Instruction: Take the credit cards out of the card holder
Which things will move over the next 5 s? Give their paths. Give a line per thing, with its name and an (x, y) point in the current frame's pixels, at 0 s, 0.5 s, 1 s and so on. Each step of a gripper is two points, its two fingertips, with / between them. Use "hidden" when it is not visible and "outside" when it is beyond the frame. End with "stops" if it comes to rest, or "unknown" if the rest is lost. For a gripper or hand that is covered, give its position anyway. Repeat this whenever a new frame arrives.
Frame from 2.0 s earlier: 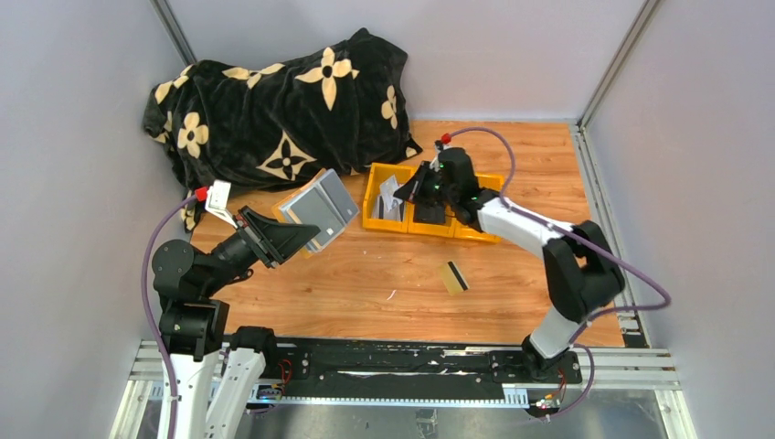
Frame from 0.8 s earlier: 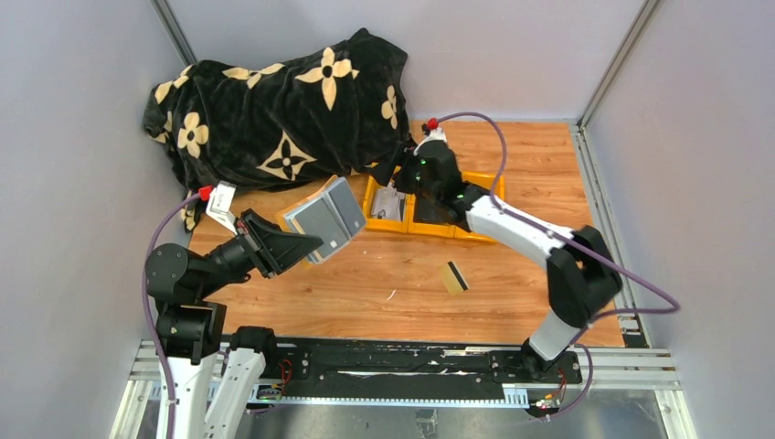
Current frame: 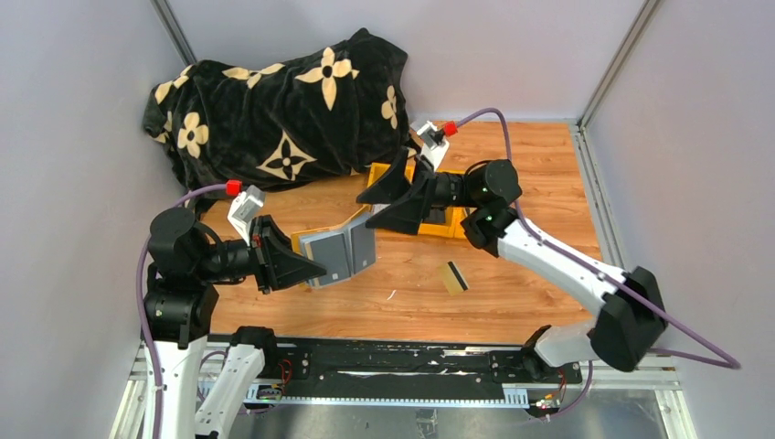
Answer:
black card: hidden hidden hidden hidden (352, 260) (360, 260) (362, 260) (363, 269) (366, 269) (364, 265) (359, 261)
robot's left gripper: (326, 264)/(326, 268) (326, 275)/(325, 279) (321, 260)/(322, 265) (310, 256)/(316, 273) (311, 256)/(315, 265) (308, 249)/(311, 255) (303, 243)/(307, 249) (294, 229)/(310, 247) (314, 244)/(321, 270) (314, 235)/(321, 255) (321, 239)/(323, 255)
robot's right gripper: (366, 220)/(357, 198) (358, 253)/(345, 218) (360, 249)/(358, 245) (360, 237)/(359, 233) (355, 243)/(355, 239) (357, 247)/(356, 243) (357, 250)/(355, 246) (359, 260)/(357, 256) (359, 258)/(357, 254) (357, 251)/(355, 248) (352, 250)/(351, 247)

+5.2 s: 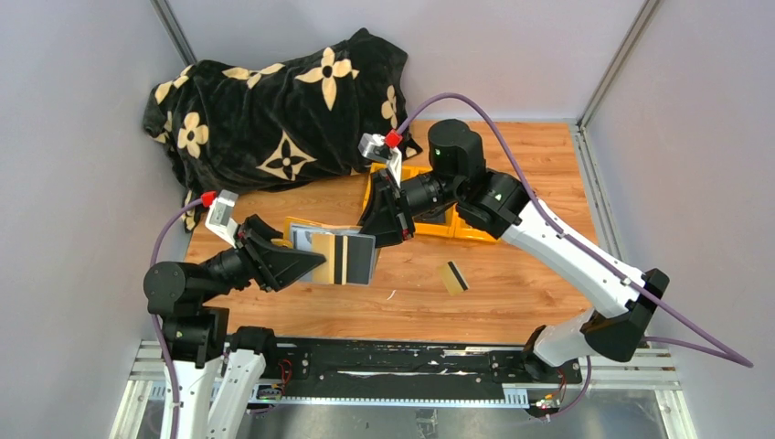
yellow card holder with grey sleeves: (332, 252) (329, 245) (325, 238) (325, 234) (321, 226) (323, 226) (323, 226) (322, 225) stops
gold card with black stripe: (329, 258) (330, 248) (329, 239) (328, 235) (327, 228) (329, 228) (342, 224) (370, 210) (423, 209) (482, 212) (480, 213)
black card: (357, 260) (354, 245) (350, 235) (349, 232) (343, 222) (346, 224) hidden (345, 221) (342, 220) stops
robot's left gripper: (323, 244)/(324, 253) (325, 244)/(325, 246) (323, 234)/(324, 235) (323, 231)/(324, 232) (323, 224)/(323, 225) (324, 222)/(324, 223) (324, 223)/(325, 224) (323, 221)/(324, 222) stops
robot's right gripper: (349, 248)/(349, 245) (378, 197)/(380, 186) (396, 200)/(394, 185) (359, 241)/(355, 228) (344, 240)/(340, 233) (334, 233)/(332, 232) (345, 227)/(345, 227) (372, 211)/(372, 211) (430, 186)/(430, 186) (477, 211)/(477, 211) (475, 214)/(477, 214)

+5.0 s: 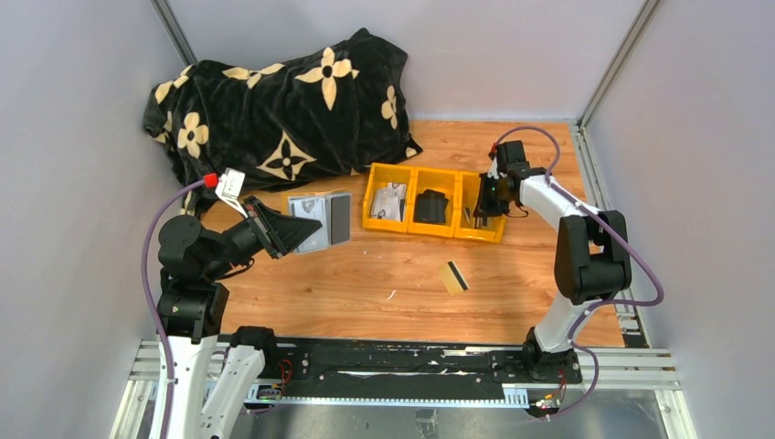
yellow card holder with grey sleeves: (317, 222) (317, 220) (317, 217) (317, 215) (316, 216) (314, 217) (318, 217) (322, 218) (331, 232) (343, 268) (333, 269)
black card: (339, 218) (340, 217) (342, 212) (343, 210) (343, 211) (343, 212) (345, 214) (344, 217) (344, 233) (347, 269) (337, 272)
robot's left gripper: (318, 219)/(320, 220) (319, 220)/(320, 221) (317, 212)/(318, 213) (318, 215)/(319, 216) (317, 215)/(318, 216) (315, 216)/(315, 217) (315, 216)/(315, 218) (316, 218)/(316, 220) (309, 214)/(324, 233) (325, 237)/(333, 263) (329, 252)/(333, 272)
robot's right gripper: (475, 214)/(478, 214) (466, 173)/(484, 176) (385, 198)/(392, 189) (351, 213)/(355, 203) (350, 212)/(342, 205) (348, 229)/(337, 221) (348, 233)/(340, 228) (349, 232)/(349, 231) (363, 239)/(363, 238) (363, 269)/(363, 267) (350, 273)/(349, 272)

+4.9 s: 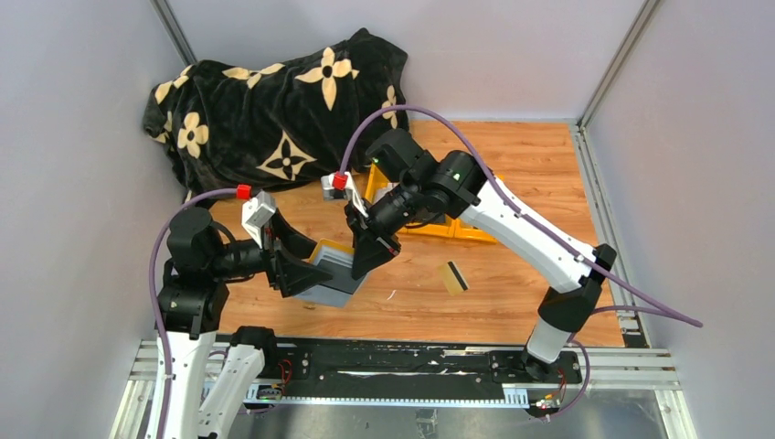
yellow card holder with grey sleeves: (334, 273) (331, 257) (331, 249) (333, 245) (343, 256) (347, 267) (340, 266) (340, 256) (348, 260) (355, 266) (352, 273)
black card: (338, 276) (334, 259) (334, 248) (337, 244) (341, 260) (340, 275) (334, 268) (332, 254) (336, 260) (340, 269) (338, 277)
robot's left gripper: (328, 250)/(333, 273) (331, 260)/(331, 263) (326, 229)/(327, 231) (325, 226)/(331, 241) (333, 249)/(335, 260) (334, 266)/(335, 270) (332, 257)/(333, 261) (330, 239)/(330, 242) (329, 239)/(335, 251) (336, 266)/(337, 277) (337, 274)/(338, 282)
robot's right gripper: (352, 273)/(351, 272) (344, 276)/(341, 259) (343, 243)/(337, 227) (341, 233)/(339, 231) (343, 241)/(343, 239) (339, 263)/(339, 260) (344, 266)/(340, 256) (349, 263)/(343, 257) (349, 251)/(349, 251) (354, 261)/(354, 261) (349, 271)/(349, 271)

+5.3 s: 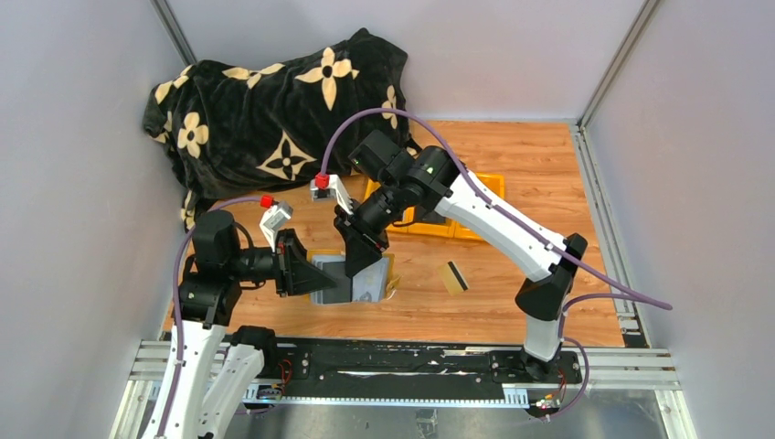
yellow card holder with grey sleeves: (350, 276) (344, 250) (341, 236) (341, 232) (337, 230) (333, 237) stops
black card: (337, 281) (336, 255) (334, 242) (332, 239) (330, 238) (327, 242) (328, 243) (332, 240) (336, 237) (340, 235) (344, 234)
robot's left gripper: (337, 278)/(337, 281) (337, 254)/(338, 256) (334, 238)/(335, 240) (333, 236)/(334, 238) (332, 234)/(333, 236) (335, 241)/(335, 243) stops
robot's right gripper: (347, 274)/(347, 268) (379, 214)/(383, 197) (362, 246)/(360, 236) (352, 251)/(349, 243) (342, 245)/(341, 244) (340, 249)/(340, 249) (339, 245)/(339, 245) (346, 238)/(346, 238) (350, 238)/(350, 238) (351, 233)/(351, 232) (357, 228)/(357, 228)

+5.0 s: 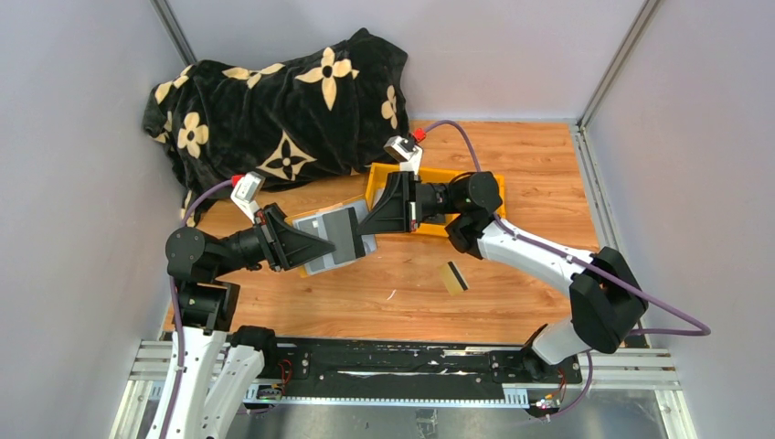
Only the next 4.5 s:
yellow card holder with grey sleeves: (331, 238) (327, 233) (326, 232) (326, 231) (325, 231) (325, 232) (325, 234) (326, 236) (327, 243) (331, 262)
black card: (344, 234) (340, 230) (338, 229) (369, 212) (402, 194) (428, 198) (433, 205) stops
robot's left gripper: (334, 241)/(334, 243) (332, 235)/(333, 236) (332, 235)/(332, 237) (331, 235)/(331, 237) (330, 235)/(331, 237) (329, 238)/(330, 240) (329, 241)/(330, 243) (330, 243)/(331, 246) (331, 250)/(332, 254) (333, 267)/(333, 271)
robot's right gripper: (357, 229)/(357, 229) (355, 235)/(351, 234) (344, 229)/(344, 229) (357, 224)/(357, 224) (414, 188)/(414, 188) (429, 202)/(429, 202) (433, 203)/(433, 203) (423, 186)/(436, 189) (375, 170)/(379, 160) (351, 242)/(334, 219)

